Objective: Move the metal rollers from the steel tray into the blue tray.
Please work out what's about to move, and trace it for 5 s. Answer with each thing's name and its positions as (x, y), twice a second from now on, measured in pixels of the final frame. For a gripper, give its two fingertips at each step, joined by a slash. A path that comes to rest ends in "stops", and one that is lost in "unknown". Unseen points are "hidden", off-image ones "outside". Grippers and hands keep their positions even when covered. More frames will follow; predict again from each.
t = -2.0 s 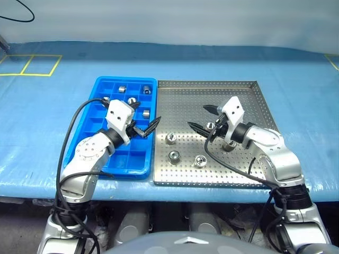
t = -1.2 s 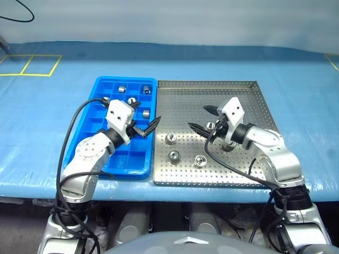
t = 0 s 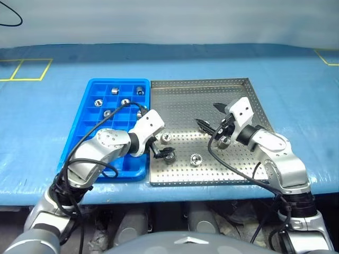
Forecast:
left gripper: (160, 130)/(175, 149) (166, 147)/(178, 169) (167, 147)/(176, 166) (169, 150)/(175, 159) (170, 150)/(176, 159) (171, 152)/(175, 158) (170, 150)/(174, 155) (167, 143)/(171, 147) (169, 143)/(177, 156) (171, 147)/(178, 158) (172, 148)/(179, 160)
right gripper: (194, 119)/(212, 104) (194, 119)/(212, 105) (194, 118)/(212, 103) (194, 118)/(212, 103) (197, 127)/(212, 111) (195, 131)/(210, 113) (192, 138)/(204, 119) (192, 138)/(204, 119) stops

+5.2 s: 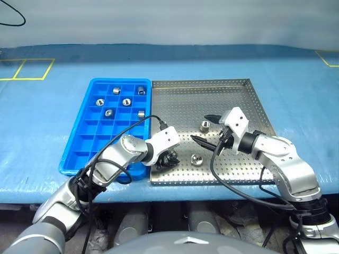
metal roller: (172, 156) (153, 149) (131, 141) (104, 132) (98, 124) (95, 121) (96, 125) (92, 125) hidden hidden (80, 131)
metal roller: hidden hidden hidden (172, 138) (172, 138) (172, 138) (172, 138) (167, 138) (165, 138) (163, 138) (160, 139)
metal roller: (204, 126) hidden hidden hidden hidden hidden hidden (205, 127) (203, 126) (201, 126) (198, 125)
left gripper: (172, 149)/(180, 161) (154, 144)/(161, 153) (130, 136)/(139, 143) (103, 126)/(114, 132) (94, 120)/(106, 123) (89, 110)/(105, 111) (101, 104)/(124, 109) (152, 126)/(166, 142) (155, 119)/(167, 135) (157, 113)/(168, 129) (157, 124)/(161, 141)
right gripper: (190, 135)/(204, 116) (186, 138)/(198, 118) (181, 142)/(191, 121) (175, 146)/(183, 124) (165, 147)/(172, 124) (160, 147)/(167, 123) (166, 143)/(175, 120) (184, 133)/(197, 114) stops

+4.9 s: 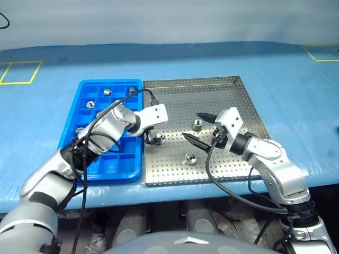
metal roller: (160, 138) (161, 138) (162, 137) (163, 136) (162, 132) (161, 128) (163, 126) (159, 128) (159, 122) (158, 116) (145, 110)
left gripper: (157, 123)/(162, 140) (159, 126)/(163, 139) (160, 127)/(164, 137) (162, 129)/(166, 135) (160, 124)/(164, 128) (160, 119)/(164, 124) (159, 117)/(166, 125) (159, 121)/(164, 131) (160, 116)/(164, 125) (160, 110)/(165, 118) (146, 106)/(152, 113)
right gripper: (182, 133)/(197, 114) (182, 133)/(197, 114) (182, 132)/(197, 113) (182, 132)/(197, 113) (181, 132)/(196, 112) (180, 131)/(195, 112) (177, 132)/(191, 112) (178, 132)/(192, 112) (178, 131)/(192, 112) (178, 131)/(192, 111) (174, 133)/(188, 113)

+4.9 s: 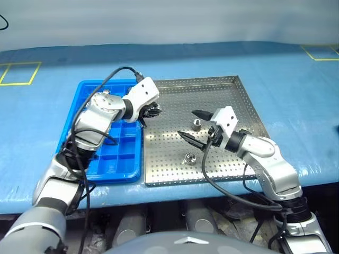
metal roller: hidden hidden (97, 123) (100, 122) (99, 122) hidden (77, 134) (72, 138) (68, 140) stops
metal roller: (154, 108) (109, 124) (82, 146) (80, 152) (83, 147) hidden (72, 167) (68, 170) (65, 174) (65, 174) hidden
metal roller: (190, 159) (194, 160) (202, 162) (203, 163) (202, 163) (199, 162) (191, 160) (185, 158) (180, 157) (172, 147) (142, 131)
metal roller: (197, 125) (197, 125) hidden (215, 130) (214, 130) (209, 129) (199, 126) (190, 124) (187, 124) stops
metal roller: hidden hidden hidden hidden hidden hidden (215, 140) (211, 138) (208, 137) stops
left gripper: (156, 104)/(162, 111) (108, 119)/(116, 127) (78, 141)/(89, 147) (76, 148)/(87, 152) (91, 132)/(105, 137) (127, 120)/(140, 129) (168, 136)/(175, 149) (185, 150)/(189, 165) (181, 151)/(186, 165) (174, 142)/(180, 153) (142, 125)/(152, 135)
right gripper: (176, 131)/(191, 111) (164, 139)/(175, 117) (154, 148)/(161, 123) (151, 157)/(154, 130) (153, 154)/(158, 128) (166, 147)/(175, 124) (189, 143)/(202, 124) (198, 141)/(213, 123) (197, 141)/(212, 122) (195, 140)/(209, 121) (183, 145)/(195, 124)

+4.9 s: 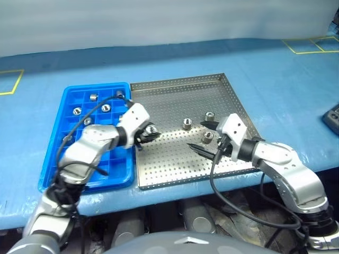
metal roller: (68, 140) hidden hidden hidden hidden hidden (90, 126) (89, 126) (85, 129) (85, 128) (93, 124)
metal roller: (151, 130) (106, 135) hidden hidden hidden hidden (101, 143) hidden hidden hidden (108, 140)
metal roller: (187, 124) hidden hidden hidden hidden hidden (207, 129) (207, 129) (201, 125) (175, 122) (149, 119)
metal roller: (208, 137) hidden hidden hidden (227, 149) (226, 147) (225, 146) (225, 146) (222, 146) (223, 147) hidden
left gripper: (151, 124)/(161, 134) (103, 130)/(116, 137) (94, 130)/(110, 136) (100, 122)/(121, 131) (124, 117)/(142, 129) (140, 126)/(155, 142) (156, 135)/(167, 155) (168, 124)/(179, 145) (171, 123)/(182, 142) (143, 126)/(156, 146) (112, 131)/(131, 147)
right gripper: (187, 143)/(200, 123) (167, 150)/(175, 128) (162, 148)/(170, 126) (164, 142)/(173, 120) (169, 129)/(182, 110) (181, 130)/(195, 115) (192, 132)/(208, 121) (198, 132)/(210, 124) (193, 128)/(204, 120) (167, 126)/(176, 115) (142, 124)/(149, 112)

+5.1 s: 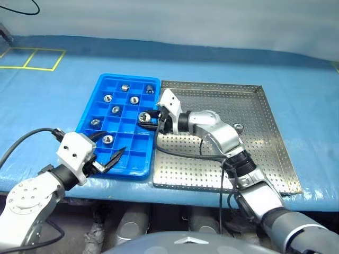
metal roller: (95, 123) (96, 122) (94, 122) (92, 123) (92, 124) (77, 133) (67, 140) (64, 143) (66, 141) (70, 139) (73, 137)
metal roller: hidden hidden hidden hidden hidden (71, 166) (63, 174) (61, 177) (63, 176) (66, 173) (68, 170)
metal roller: (108, 140) (107, 139) (106, 140) (103, 141) hidden (90, 149) (82, 156) (80, 159) (82, 157) (85, 155) (88, 153)
metal roller: (145, 118) (127, 118) (124, 120) (122, 126) hidden hidden (102, 136) (100, 138) (102, 137) (106, 135) (108, 134)
metal roller: hidden (233, 151) (233, 152) (231, 152) (231, 152) (218, 145) (210, 140) (208, 138) (210, 139) (212, 140) (214, 141)
left gripper: (106, 132)/(127, 147) (98, 132)/(120, 144) (97, 130)/(120, 142) (99, 126)/(122, 139) (144, 112)/(161, 129) (179, 116)/(189, 136) (187, 123)/(196, 143) (186, 130)/(195, 149) (180, 129)/(190, 148) (177, 128)/(188, 147) (175, 128)/(185, 146)
right gripper: (137, 124)/(144, 112) (120, 123)/(127, 112) (117, 124)/(126, 111) (115, 123)/(126, 104) (176, 111)/(192, 96) (206, 132)/(224, 120) (206, 139)/(224, 129) (198, 140)/(214, 132) (201, 139)/(213, 133) (201, 140)/(214, 134) (202, 141)/(216, 135)

